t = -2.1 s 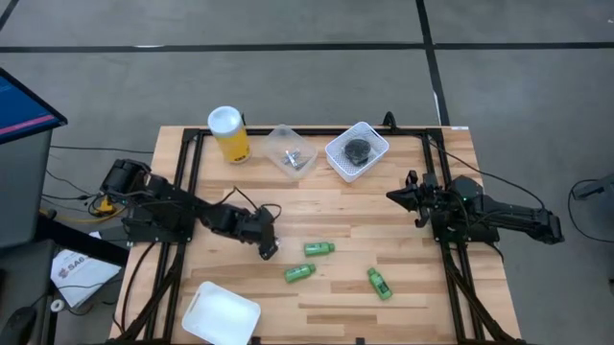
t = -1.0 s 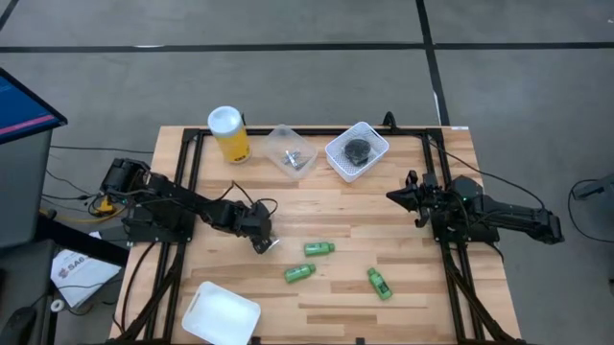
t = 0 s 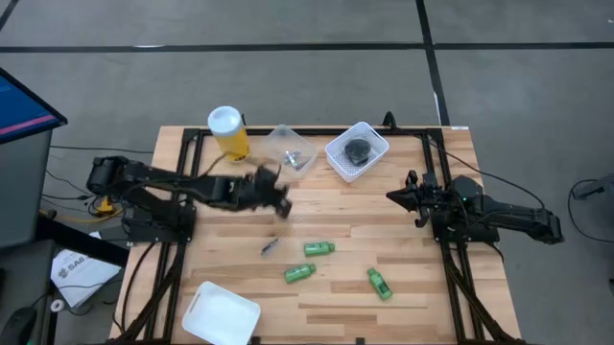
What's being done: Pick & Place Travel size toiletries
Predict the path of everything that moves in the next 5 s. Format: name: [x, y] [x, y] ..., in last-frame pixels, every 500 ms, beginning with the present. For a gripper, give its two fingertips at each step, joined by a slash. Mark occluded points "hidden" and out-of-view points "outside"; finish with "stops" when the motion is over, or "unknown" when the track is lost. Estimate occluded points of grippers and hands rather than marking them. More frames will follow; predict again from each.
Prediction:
robot's left gripper: [284, 190]/[286, 191] [293, 143]/[295, 144] [292, 153]/[294, 154] [289, 152]/[297, 156] [298, 172]/[305, 180] [280, 232]/[285, 248] [268, 238]/[278, 254] [266, 245]/[273, 255] [270, 245]/[271, 247] [289, 185]/[290, 186] [290, 138]/[292, 139]

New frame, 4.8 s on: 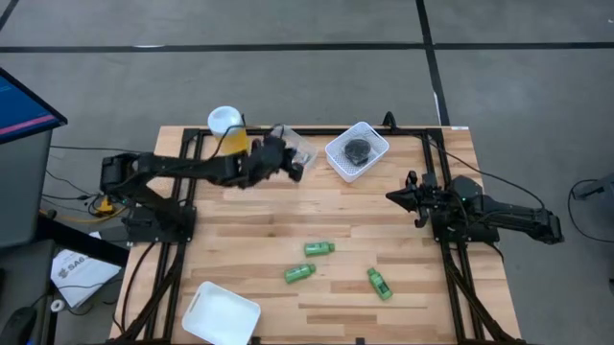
robot's left gripper: [293, 149]/[295, 150] [289, 143]/[291, 144] [287, 147]/[290, 148] [285, 145]/[291, 148] [298, 149]/[309, 156] [288, 174]/[292, 185] [280, 214]/[280, 214] [318, 224]/[319, 232] [321, 233]/[322, 249] [318, 240]/[319, 255] [314, 242]/[315, 251]

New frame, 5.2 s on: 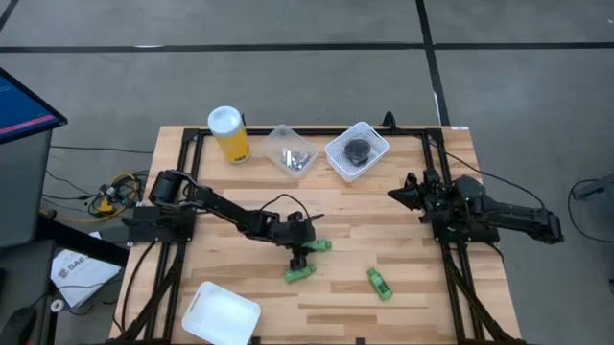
small green bottle: [317, 245] [303, 247] [254, 287] [224, 304] [219, 308] [214, 313] [204, 309] stops
small green bottle: [380, 284] [380, 284] [380, 284] [380, 284] [380, 284] [380, 284] [380, 284] [380, 284] [380, 284] [380, 284] [399, 280]
robot's left gripper: [313, 241]/[314, 250] [305, 241]/[305, 251] [248, 287]/[246, 297] [219, 300]/[217, 311] [220, 299]/[217, 310] [222, 301]/[219, 315] [225, 299]/[225, 312] [241, 270]/[240, 278] [240, 256]/[234, 269] [232, 243]/[226, 258] [234, 240]/[229, 255]
robot's right gripper: [388, 193]/[388, 193] [387, 193]/[387, 193] [386, 195]/[386, 195] [385, 196]/[385, 196] [385, 196]/[385, 196] [385, 196]/[385, 196] [392, 192]/[390, 191] [387, 214]/[391, 210] [365, 256]/[375, 247] [366, 275]/[376, 264] [369, 277]/[376, 269]

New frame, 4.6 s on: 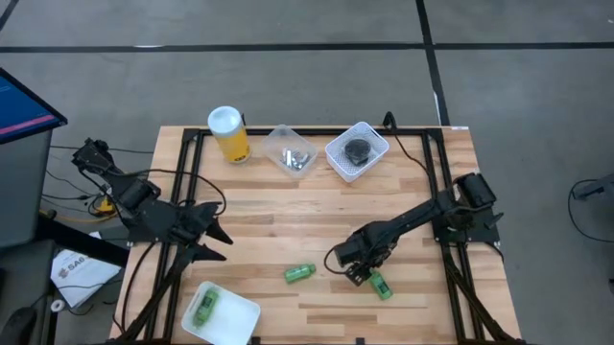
small green bottle: [380, 284] [404, 279] [422, 276] [432, 276] [433, 280] [433, 284] [430, 285] [427, 286] [391, 267] [348, 242] [304, 217]
robot's left gripper: [232, 243]/[226, 258] [235, 239]/[230, 254] [236, 234]/[232, 249] [237, 232]/[233, 248] [238, 226]/[236, 242] [238, 226]/[236, 242] [238, 226]/[236, 242] [238, 226]/[236, 242] [238, 221]/[237, 236] [238, 220]/[237, 236] [262, 207]/[259, 230]
robot's right gripper: [366, 276]/[376, 264] [370, 274]/[374, 270] [366, 265]/[366, 265] [403, 269]/[410, 257] [427, 282]/[435, 269] [419, 287]/[427, 270] [419, 289]/[426, 272] [416, 285]/[421, 277] [378, 281]/[383, 272] [305, 236]/[307, 227] [293, 213]/[294, 202]

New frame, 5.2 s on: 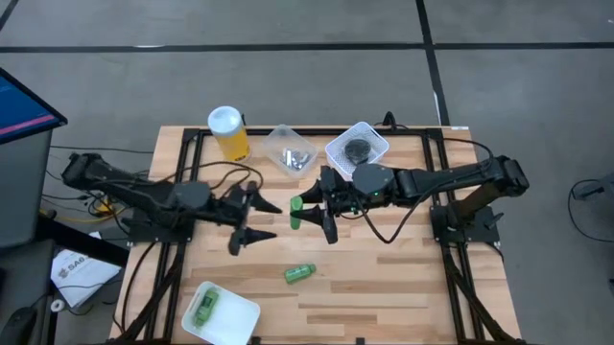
small green bottle: [296, 212] [296, 213] [296, 213] [275, 229] [255, 246] [228, 272] [216, 303] [223, 311] [226, 323] stops
robot's left gripper: [281, 211]/[275, 234] [303, 214]/[296, 235] [305, 218]/[300, 231] [305, 218]/[301, 228] [270, 246]/[266, 254] [222, 266]/[217, 274] [207, 300]/[203, 310] [214, 308]/[209, 319] [213, 310]/[203, 324] [246, 256]/[243, 269] [295, 214]/[298, 229]
robot's right gripper: [292, 213]/[292, 201] [292, 214]/[293, 203] [292, 214]/[292, 203] [292, 214]/[292, 202] [318, 207]/[317, 189] [328, 206]/[325, 190] [339, 203]/[338, 195] [336, 200]/[335, 193] [337, 203]/[336, 195] [357, 196]/[355, 189] [373, 192]/[372, 186]

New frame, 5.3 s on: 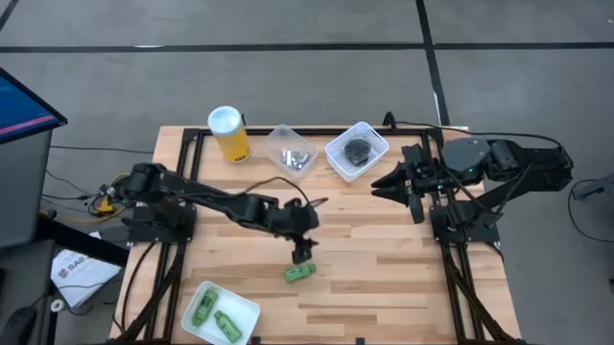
small green bottle: [300, 272] [300, 272] [299, 272] [297, 270] [295, 265] hidden hidden hidden hidden [235, 307] [235, 307]
robot's left gripper: [314, 227]/[317, 242] [317, 248]/[320, 264] [313, 257]/[317, 273] [310, 263]/[312, 270] [311, 263]/[313, 268] [289, 277]/[288, 284] [243, 314]/[241, 321] [238, 317]/[236, 324] [239, 314]/[234, 326] [244, 283]/[241, 293] [191, 202]/[180, 207]
robot's right gripper: [373, 192]/[373, 186] [375, 196]/[375, 190] [382, 212]/[381, 205] [384, 218]/[383, 211] [384, 218]/[383, 211] [384, 218]/[383, 211] [384, 218]/[382, 211] [383, 217]/[381, 210] [383, 217]/[381, 210] [395, 197]/[392, 189] [439, 165]/[434, 157]

